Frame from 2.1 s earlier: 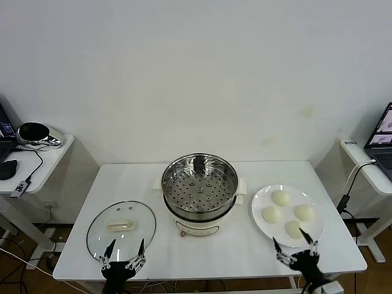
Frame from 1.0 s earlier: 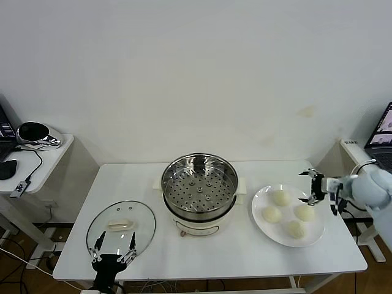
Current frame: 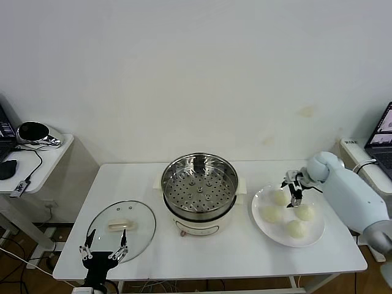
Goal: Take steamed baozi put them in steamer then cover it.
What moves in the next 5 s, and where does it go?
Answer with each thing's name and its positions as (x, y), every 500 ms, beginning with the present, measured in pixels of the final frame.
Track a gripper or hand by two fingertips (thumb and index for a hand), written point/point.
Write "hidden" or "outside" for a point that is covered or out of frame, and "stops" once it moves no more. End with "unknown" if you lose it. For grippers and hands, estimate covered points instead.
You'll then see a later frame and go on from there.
white baozi: (281, 198) (282, 196) (284, 194) (273, 157) (225, 148) (204, 162) (199, 167) (199, 170) stops
robot's left gripper: (96, 228)/(126, 228) (96, 227)/(125, 227) (95, 226)/(125, 226) (95, 223)/(124, 224) (88, 221)/(119, 221) (84, 221)/(115, 220) (85, 219)/(115, 218) (83, 218)/(114, 217) (84, 216)/(116, 216) (82, 217)/(113, 216) (79, 219)/(111, 218)
robot's right gripper: (283, 188)/(287, 206) (283, 192)/(286, 204) (285, 180)/(288, 192) (263, 142)/(267, 156) (213, 145)/(222, 157) (195, 161)/(208, 168) (194, 164)/(210, 170) (201, 147)/(219, 161) (258, 149)/(269, 170) (280, 185)/(289, 208) (277, 199)/(284, 220)

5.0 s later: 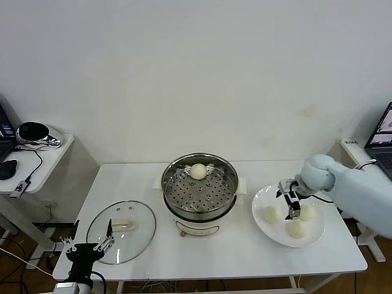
white baozi: (272, 214) (273, 210) (275, 206) (276, 202) (240, 186) (204, 170) (191, 173) (183, 182) (180, 185) stops
robot's left gripper: (79, 219)/(111, 218) (79, 219)/(111, 218) (79, 219)/(111, 218) (81, 217)/(113, 216) (84, 214)/(115, 213) (80, 213)/(112, 212) (81, 212)/(113, 211) (82, 212)/(113, 211) (87, 212)/(118, 212) (88, 215)/(119, 215) (88, 218)/(119, 218)
robot's right gripper: (277, 199)/(284, 220) (270, 202)/(276, 221) (270, 206)/(274, 220) (276, 188)/(280, 201) (246, 147)/(249, 162) (199, 159)/(202, 173) (183, 173)/(184, 187) (183, 171)/(184, 191) (224, 155)/(227, 177) (282, 184)/(288, 206) (299, 211)/(307, 234)

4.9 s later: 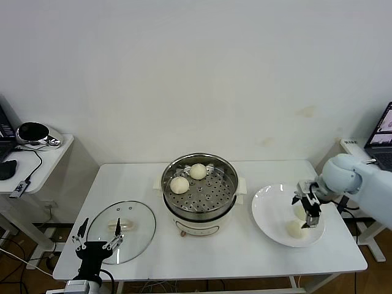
white baozi: (296, 229) (296, 229) (298, 228) (296, 220) (285, 188) (242, 163) (207, 181) (199, 199) (198, 202) stops
robot's left gripper: (89, 217)/(119, 217) (88, 217)/(119, 218) (87, 217)/(118, 217) (87, 216)/(118, 216) (89, 213)/(120, 214) (84, 214)/(115, 214) (79, 214)/(111, 213) (79, 214)/(111, 212) (80, 213)/(112, 211) (82, 210)/(114, 210) (87, 210)/(119, 211)
robot's right gripper: (297, 208)/(305, 230) (303, 217)/(310, 239) (299, 221)/(303, 238) (299, 215)/(303, 229) (287, 170)/(290, 184) (231, 153)/(238, 168) (198, 176)/(211, 186) (193, 196)/(209, 202) (195, 187)/(218, 193) (225, 157)/(245, 173) (284, 170)/(295, 192)

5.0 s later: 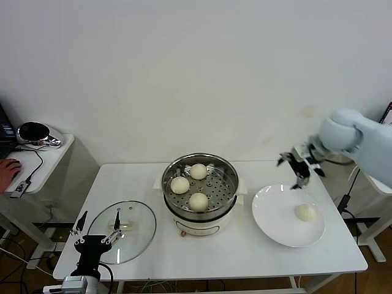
white baozi: (305, 213) (305, 213) (305, 213) (307, 212) (306, 206) (277, 170) (238, 162) (219, 169) (218, 176) (217, 183) (217, 185)
robot's right gripper: (284, 170)/(295, 192) (311, 192)/(318, 213) (309, 200)/(314, 220) (308, 205)/(311, 221) (308, 198)/(311, 212) (282, 156)/(284, 171) (232, 150)/(234, 166) (220, 166)/(221, 181) (219, 173)/(221, 190) (221, 157)/(221, 179) (229, 146)/(218, 167)

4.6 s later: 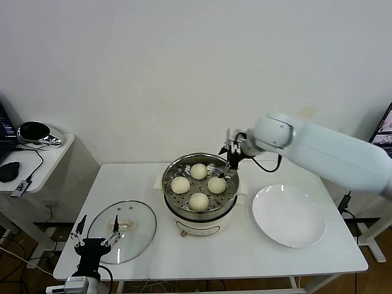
glass lid with cream handle: (121, 232) (121, 232) (121, 232) (121, 232) (122, 231) (123, 230) (121, 227) (107, 221) (97, 195) (130, 185) (173, 180)
robot's left gripper: (87, 214)/(117, 214) (86, 215)/(117, 216) (80, 215)/(107, 224) (102, 215)/(110, 230) (114, 208)/(117, 223) (117, 202)/(120, 215) (119, 207)/(120, 211) (106, 201)/(106, 202) (82, 171)/(83, 173) (127, 156)/(128, 157) (169, 151)/(170, 153)
robot's right gripper: (221, 154)/(220, 176) (233, 142)/(220, 163) (281, 146)/(257, 157) (358, 182)/(326, 181) (387, 202)/(352, 197) (389, 209)/(354, 204) (388, 211)/(353, 206) (385, 211)/(350, 206) (375, 210)/(341, 207) (362, 211)/(329, 208) (351, 211)/(319, 210)

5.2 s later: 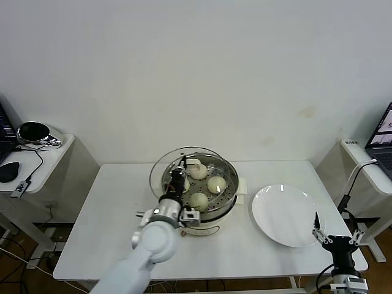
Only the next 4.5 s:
glass lid with cream handle: (190, 178) (195, 180) (200, 181) stops
human hand: outside outside outside outside outside outside outside (0, 162)/(4, 155) outside (1, 164)/(12, 158)
robot's left gripper: (183, 154)/(184, 155) (199, 157)/(199, 158) (198, 158)/(198, 160) (197, 160)/(198, 162) (199, 160)/(199, 161) (200, 162)/(200, 163) (198, 160)/(200, 168) (166, 172)/(181, 189) (120, 215)/(149, 221) (110, 239)/(138, 238)
robot's right gripper: (349, 212)/(317, 211) (348, 213)/(316, 212) (346, 214)/(315, 213) (345, 214)/(314, 214) (343, 215)/(312, 214) (341, 215)/(310, 214) (340, 215)/(309, 215) (335, 216)/(305, 217) (317, 222)/(289, 225) (296, 238)/(270, 243)

